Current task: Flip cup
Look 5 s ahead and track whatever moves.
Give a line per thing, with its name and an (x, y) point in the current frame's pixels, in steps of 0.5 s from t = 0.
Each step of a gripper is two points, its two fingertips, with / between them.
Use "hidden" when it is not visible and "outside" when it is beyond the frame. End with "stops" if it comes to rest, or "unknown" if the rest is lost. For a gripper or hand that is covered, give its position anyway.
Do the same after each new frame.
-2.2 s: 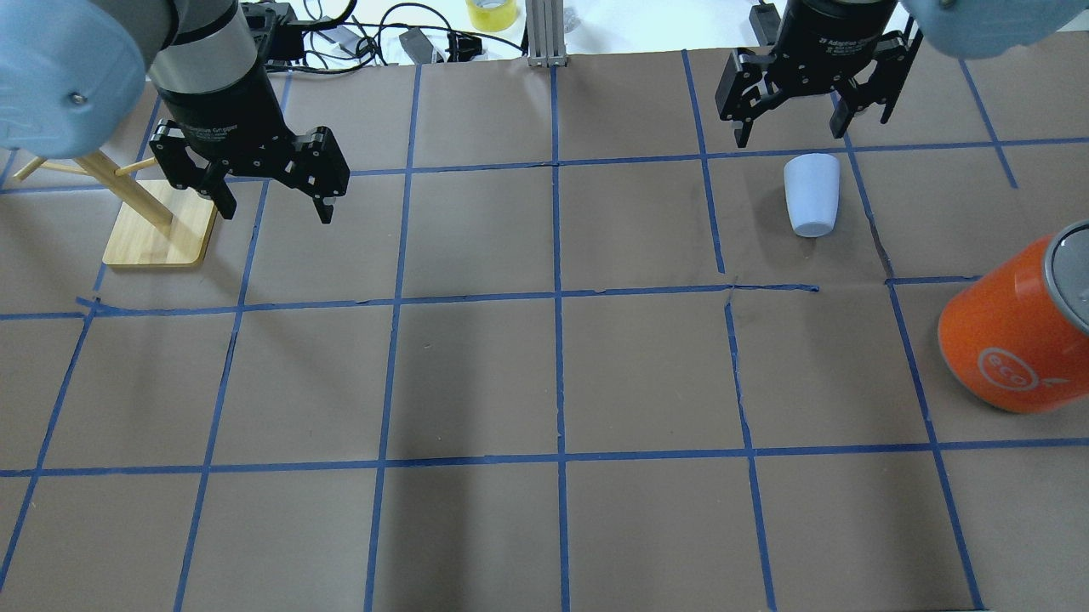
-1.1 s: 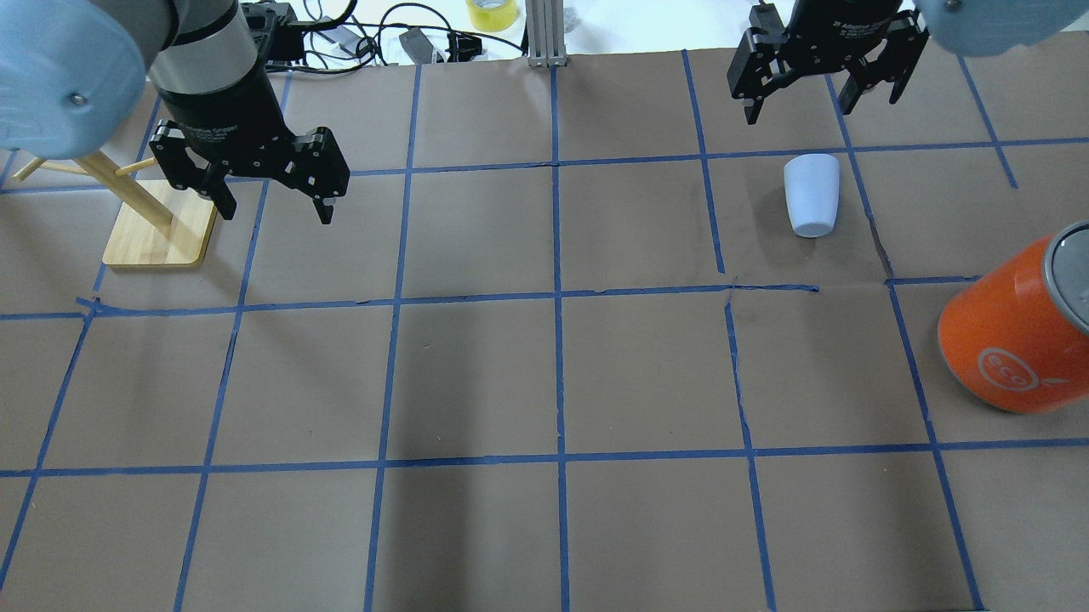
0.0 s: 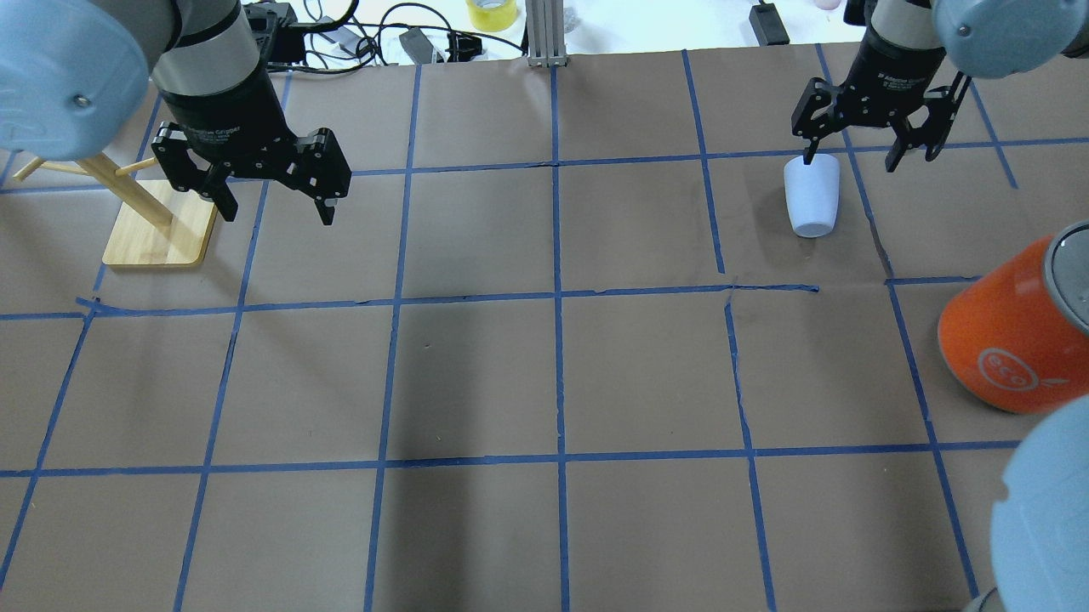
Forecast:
pale blue cup: (812, 194) (812, 194) (812, 194) (813, 195) (819, 199) (818, 190) (801, 172) (747, 154) (654, 150) (570, 176) (525, 198)
robot's right gripper: (810, 159)/(886, 165) (789, 170)/(856, 179) (783, 190)/(846, 200) (797, 195)/(857, 206) (792, 191)/(850, 202) (790, 182)/(840, 191) (782, 155)/(832, 160) (709, 143)/(760, 135) (625, 152)/(670, 128) (559, 187)/(585, 143) (492, 222)/(503, 172)

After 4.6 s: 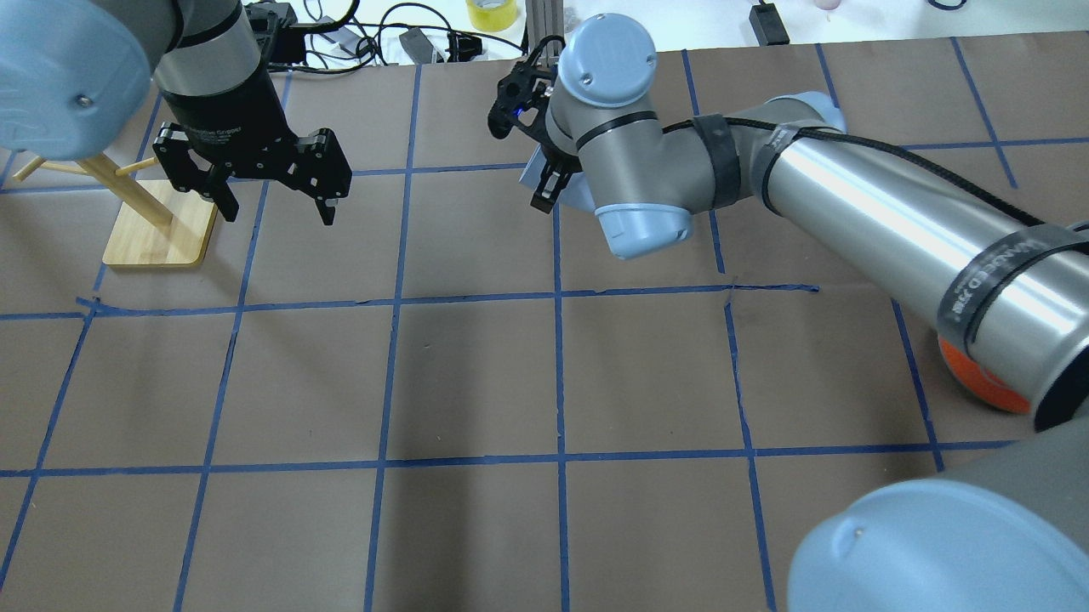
pale blue cup: (558, 180) (519, 201) (493, 218) (492, 229) stops
robot's left gripper: (239, 216)/(327, 218) (239, 216)/(327, 218) (239, 216)/(327, 218) (239, 216)/(327, 219) (239, 217)/(327, 219) (239, 217)/(327, 219) (239, 216)/(328, 219) (240, 217)/(328, 219) (240, 217)/(328, 220) (247, 215)/(333, 217) (322, 209)/(393, 204)
robot's right gripper: (547, 194)/(571, 148) (487, 227)/(497, 178) (489, 244)/(494, 194) (487, 254)/(492, 204) (485, 265)/(494, 209) (493, 234)/(505, 175) (527, 180)/(554, 121) (605, 133)/(655, 84) (718, 127)/(796, 103) (740, 175)/(822, 165) (727, 206)/(806, 204)

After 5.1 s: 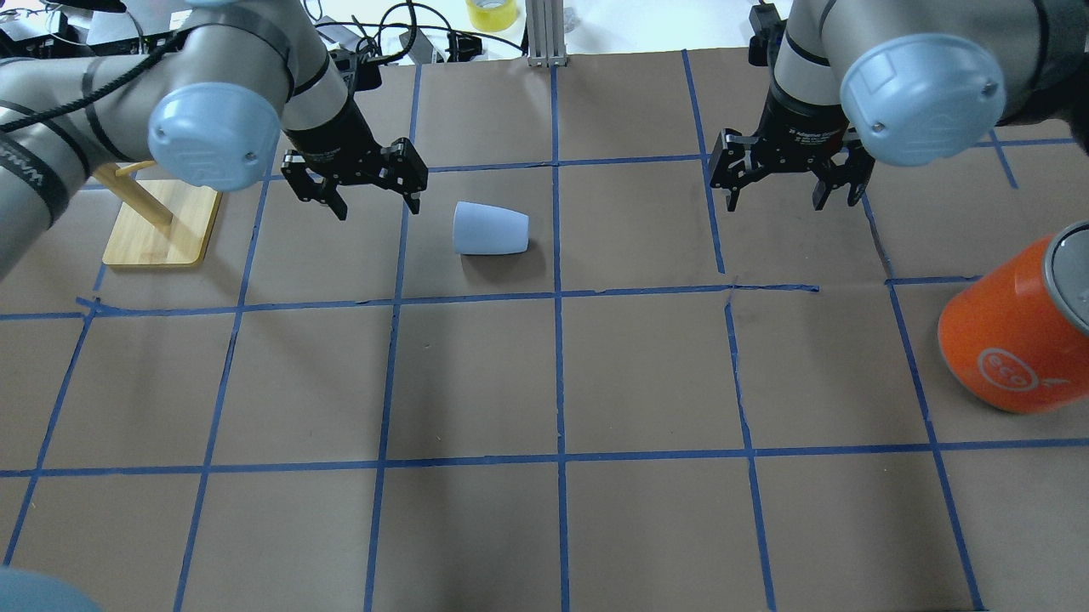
pale blue cup: (490, 228) (490, 228) (490, 228) (494, 223) (481, 202) (457, 183) (395, 175) (315, 191) (317, 201) stops
robot's left gripper: (342, 213)/(409, 207) (404, 225)/(459, 213) (443, 229)/(488, 210) (484, 219)/(513, 198) (502, 200)/(506, 196) (455, 157)/(458, 155) (352, 164)/(356, 164) (336, 184)/(339, 185) (323, 195)/(350, 198) (286, 155)/(349, 165) (248, 116)/(327, 120)
robot's right gripper: (733, 206)/(812, 205) (754, 209)/(819, 210) (748, 206)/(828, 207) (749, 209)/(829, 209) (754, 200)/(838, 201) (765, 184)/(855, 185) (777, 188)/(847, 189) (786, 186)/(844, 187) (773, 182)/(865, 183) stops

